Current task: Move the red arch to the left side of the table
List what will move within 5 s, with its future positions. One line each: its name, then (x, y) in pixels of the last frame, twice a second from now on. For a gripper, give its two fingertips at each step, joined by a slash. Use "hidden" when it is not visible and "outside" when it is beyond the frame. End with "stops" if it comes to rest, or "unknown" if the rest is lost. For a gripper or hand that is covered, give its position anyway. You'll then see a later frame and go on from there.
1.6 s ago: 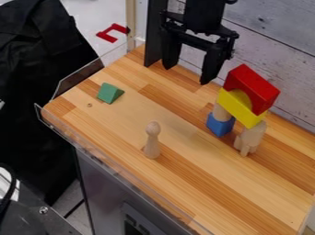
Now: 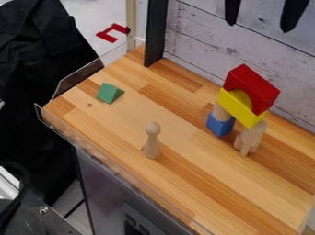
red arch block: (252, 88) (252, 88) (252, 88) (252, 88) (252, 88) (251, 86) (246, 75) (241, 64) (195, 52) (162, 58) (150, 79)
black robot gripper: (231, 24)/(286, 30) (250, 51)/(293, 47) (266, 73)/(298, 64) (264, 79)/(296, 70) (258, 84)/(289, 76) (247, 84)/(275, 75) (240, 74)/(265, 65) (234, 64)/(255, 56) (188, 52)/(207, 44) (154, 59)/(172, 51) (142, 80)/(159, 72)

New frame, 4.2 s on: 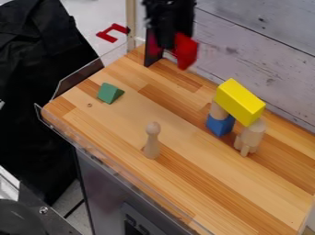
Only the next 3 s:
red arch block: (173, 47) (155, 66) (150, 89) (153, 93) (150, 98) stops
black robot gripper: (165, 47)/(184, 39) (146, 67)/(163, 59) (141, 90)/(158, 81) (145, 92)/(163, 83) (145, 84)/(169, 75) (151, 49)/(182, 40) (165, 30)/(213, 31)

